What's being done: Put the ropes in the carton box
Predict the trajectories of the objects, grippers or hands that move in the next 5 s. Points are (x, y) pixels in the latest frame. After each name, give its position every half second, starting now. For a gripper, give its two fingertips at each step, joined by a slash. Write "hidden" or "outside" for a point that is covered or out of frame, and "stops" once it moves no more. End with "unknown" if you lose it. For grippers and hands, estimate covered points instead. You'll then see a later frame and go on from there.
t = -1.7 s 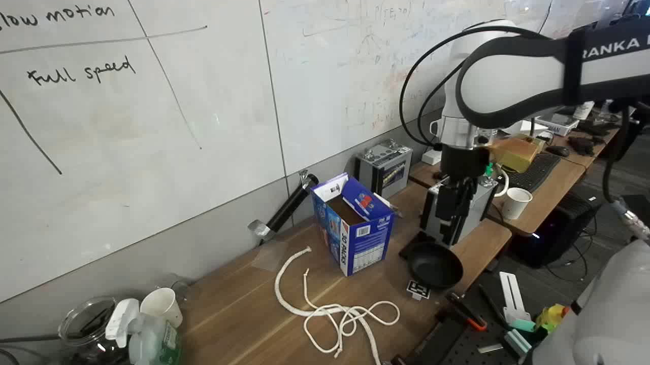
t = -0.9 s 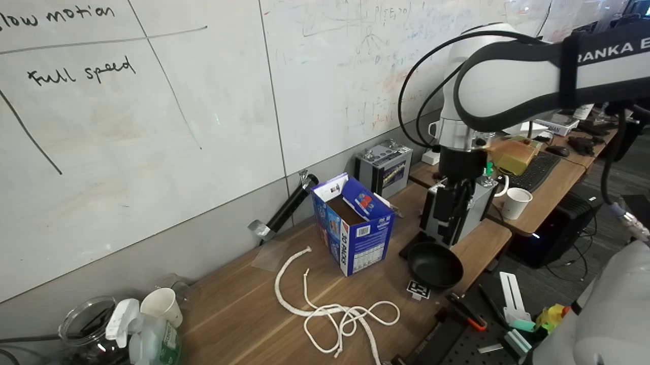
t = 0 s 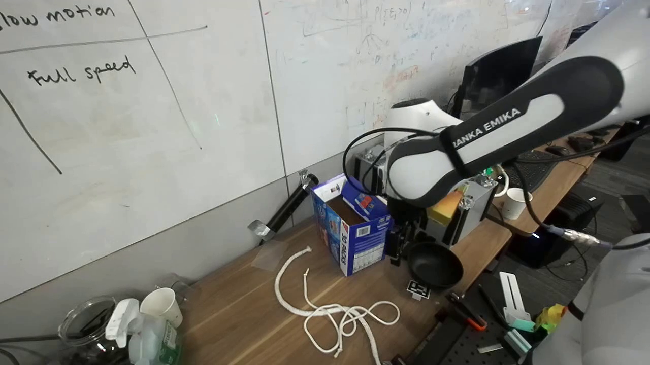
gripper: (410, 240)/(397, 262) (391, 267)/(376, 290) (381, 290)/(364, 313) (372, 293)/(355, 316) (363, 298)/(346, 320) (359, 298)/(342, 319) (360, 299)/(343, 319) (361, 300)/(344, 321) (362, 301)/(345, 321) (360, 303)/(347, 319) (357, 309)/(353, 312)

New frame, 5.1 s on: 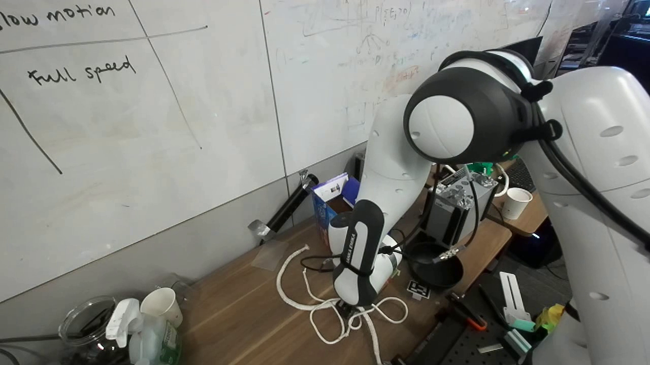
thick white rope: (327, 304) (330, 302) (338, 279) (347, 238) (347, 180) (346, 133) (355, 115) (360, 108) (365, 127) (366, 152) (364, 177)
thin white rope: (351, 312) (351, 310) (352, 286) (357, 231) (354, 166) (355, 114) (366, 90) (375, 78) (383, 106) (377, 137) (369, 166)
gripper: (357, 310)/(355, 312) (361, 308)/(360, 309) (359, 276)/(358, 278) (357, 217)/(356, 218) (348, 136)/(346, 137) (345, 87)/(344, 88) (364, 58)/(363, 58) (372, 48)/(371, 49) (381, 78)/(379, 79) (377, 112)/(376, 113) (367, 141)/(366, 142)

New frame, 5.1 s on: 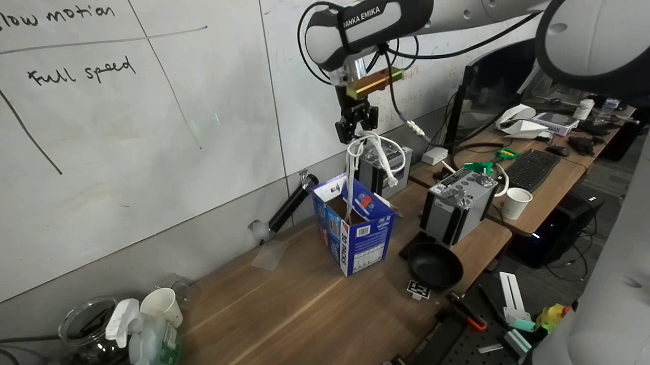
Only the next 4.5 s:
thick white rope: (364, 180) (361, 199) (353, 214) (350, 213) (349, 212) hidden hidden hidden hidden hidden
thin white rope: (368, 169) (363, 191) (353, 208) (349, 205) (349, 213) (351, 229) stops
gripper: (366, 144)/(365, 145) (359, 171)/(358, 172) (348, 194)/(347, 194) (342, 191)/(341, 191) (342, 191)/(340, 192) (346, 190)/(333, 195) (360, 183)/(340, 190) (389, 182)/(369, 191) (424, 188)/(408, 202) (451, 193)/(437, 209)

